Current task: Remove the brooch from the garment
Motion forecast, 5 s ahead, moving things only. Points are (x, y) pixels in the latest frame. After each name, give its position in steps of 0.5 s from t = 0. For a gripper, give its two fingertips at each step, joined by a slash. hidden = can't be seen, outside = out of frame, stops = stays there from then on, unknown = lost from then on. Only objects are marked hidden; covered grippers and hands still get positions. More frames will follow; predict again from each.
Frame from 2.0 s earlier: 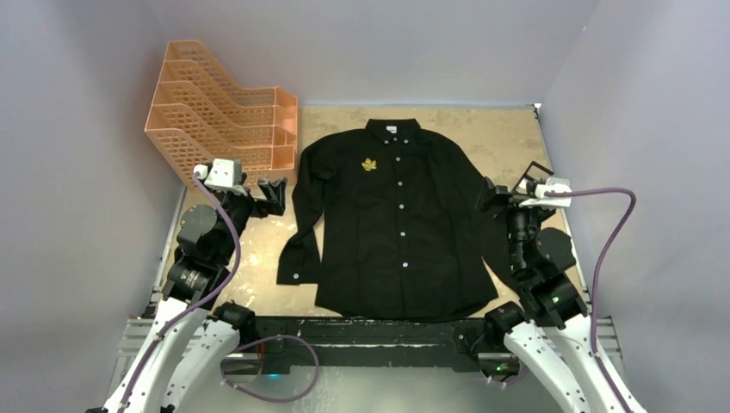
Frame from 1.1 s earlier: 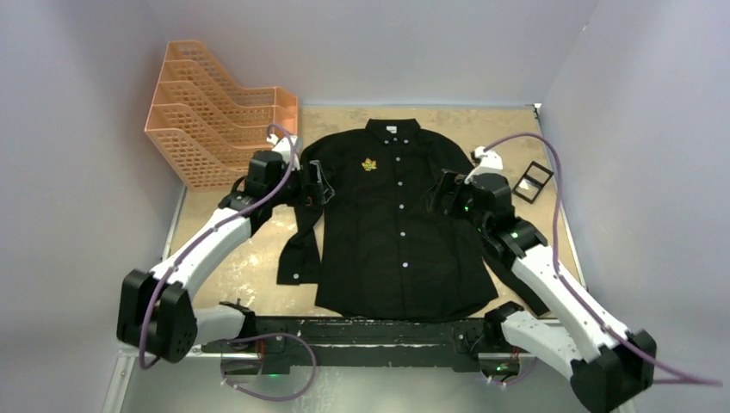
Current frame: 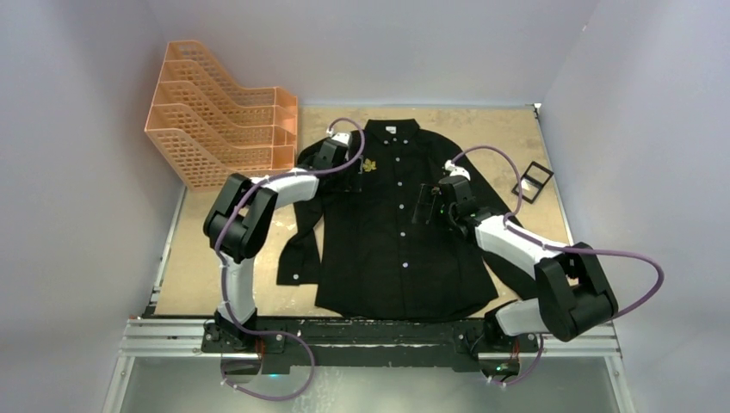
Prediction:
black button-up shirt: (399, 225) (396, 237) (395, 242) (395, 242) (395, 244) stops
gold leaf brooch: (368, 165) (354, 185) (346, 195) hidden hidden hidden (351, 203) stops
left gripper: (360, 157)/(359, 191) (341, 185)/(345, 215) (339, 199)/(341, 231) (359, 183)/(363, 217) (370, 211)/(369, 243) (364, 228)/(362, 261) (356, 222)/(354, 253) (350, 207)/(350, 232) (344, 192)/(346, 212) stops
right gripper: (422, 185)/(413, 222) (430, 202)/(419, 239) (433, 187)/(423, 225) (408, 159)/(399, 197) (415, 180)/(406, 216) (440, 192)/(426, 225) (435, 185)/(419, 218) (413, 172)/(400, 205) (391, 159)/(380, 192) (374, 163)/(371, 194) (373, 172)/(371, 199)

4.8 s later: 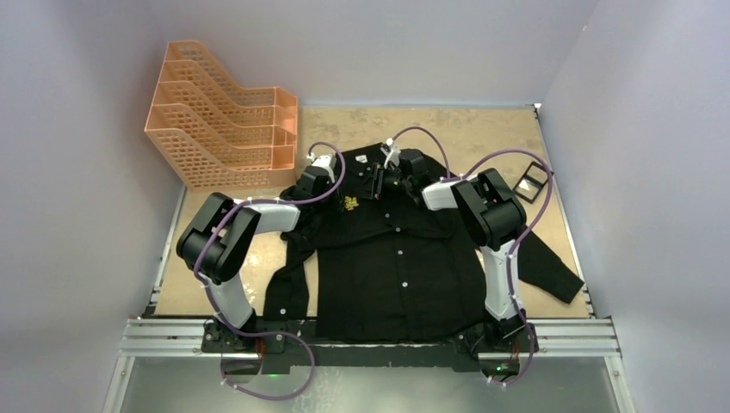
left gripper: (339, 193)/(341, 209) (339, 194)/(341, 209) (339, 195)/(341, 209) (338, 196)/(340, 211) (336, 199)/(339, 213) (337, 202)/(339, 218) (346, 200)/(347, 215) (360, 195)/(360, 210) (363, 193)/(362, 208) (358, 190)/(357, 205) (355, 191)/(355, 205)
right gripper: (373, 170)/(371, 199) (374, 175)/(372, 200) (373, 181)/(372, 200) (372, 186)/(371, 200) (372, 188)/(371, 199) (372, 188)/(372, 199) (374, 188)/(374, 200) (381, 183)/(380, 200) stops

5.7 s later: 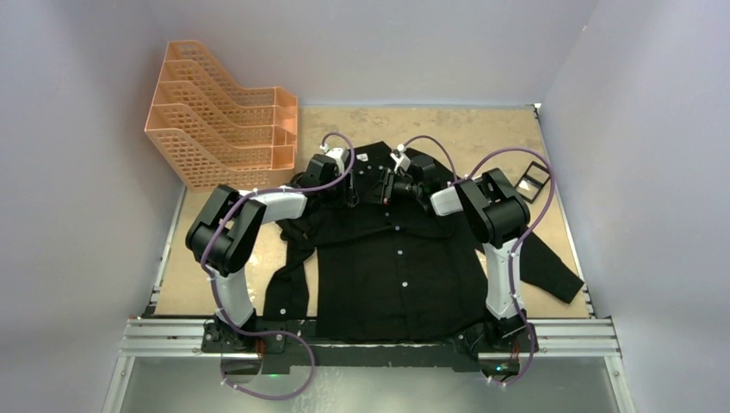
right gripper: (380, 186)/(380, 203) (378, 188)/(378, 203) (374, 189)/(374, 201) (375, 188)/(375, 200) (377, 186)/(377, 197) (378, 185)/(378, 196) (380, 180)/(379, 194) (384, 172)/(382, 190) (382, 170)/(382, 190) (379, 171)/(379, 191) (376, 171)/(376, 191)

